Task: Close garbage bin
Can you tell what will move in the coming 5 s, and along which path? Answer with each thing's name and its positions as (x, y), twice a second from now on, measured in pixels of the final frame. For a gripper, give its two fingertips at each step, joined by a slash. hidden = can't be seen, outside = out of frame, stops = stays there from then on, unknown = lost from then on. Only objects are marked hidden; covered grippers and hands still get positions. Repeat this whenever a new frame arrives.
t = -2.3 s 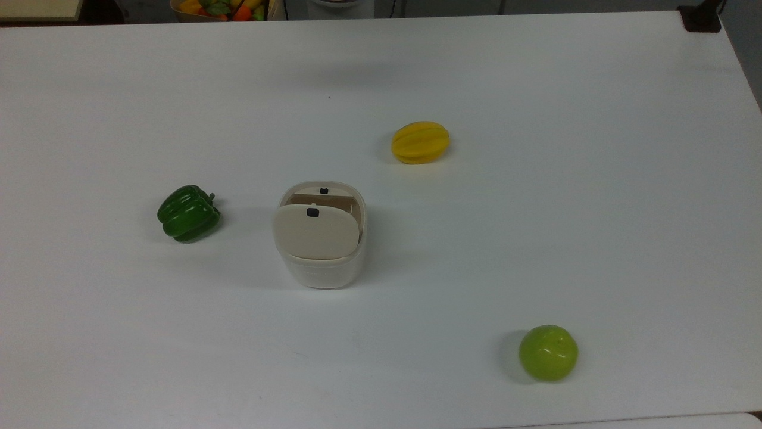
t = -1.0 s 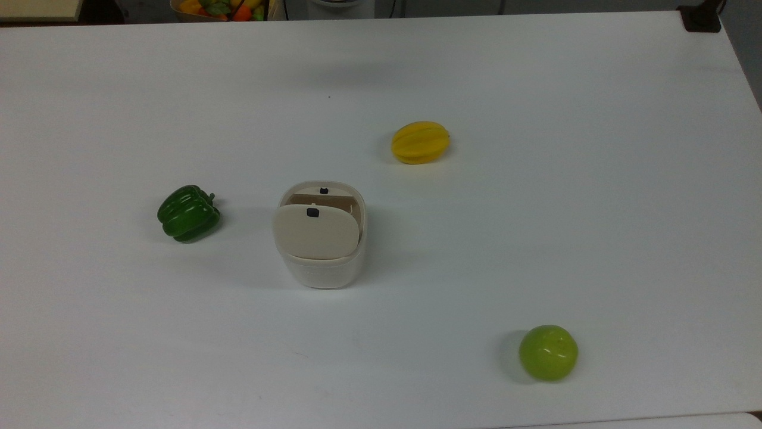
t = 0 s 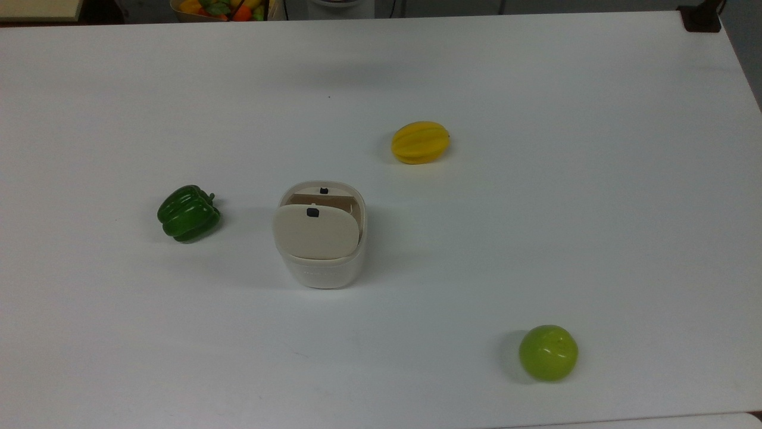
gripper: outside outside (237, 20)/(260, 21) (255, 49)/(255, 49) (249, 95)/(250, 95) (262, 185)/(263, 185) (282, 211)/(282, 211) (295, 225)/(295, 225) (308, 225)/(308, 225) (309, 214)/(309, 214) (314, 219)/(315, 219)

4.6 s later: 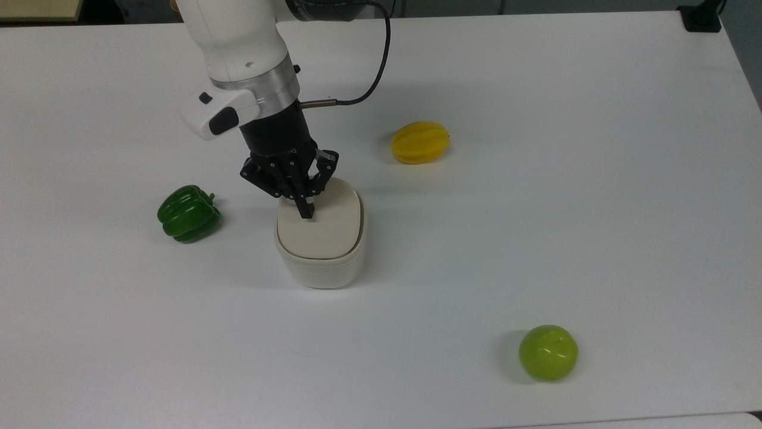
small white garbage bin: (321, 235) (321, 235) (321, 235) (321, 235) (322, 235) (326, 227) (326, 218) stops
gripper: (310, 214)/(311, 214) (314, 219)/(315, 219) (315, 220)/(315, 220) (315, 220)/(316, 220) (316, 220)/(317, 220) (325, 202)/(325, 202) (328, 192)/(329, 192) (330, 190)/(330, 190) (318, 182)/(319, 182) (270, 62)/(279, 62) (207, 9)/(253, 11)

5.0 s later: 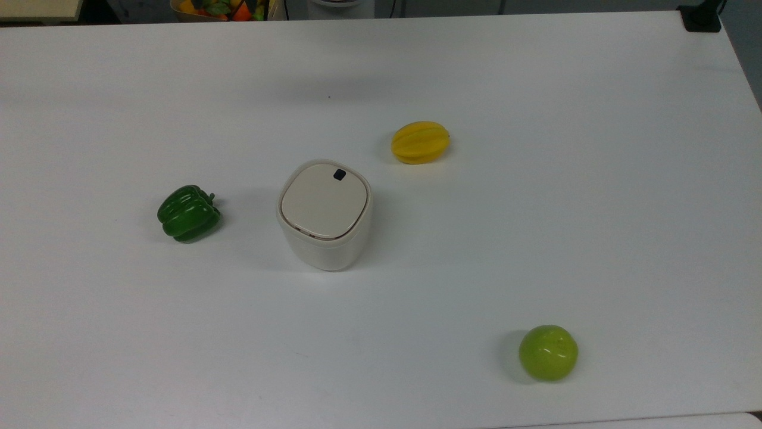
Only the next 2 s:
gripper: (204, 8)/(253, 11) outside/(232, 6) (197, 25)/(257, 34) (203, 38)/(262, 50) (196, 44)/(255, 57)

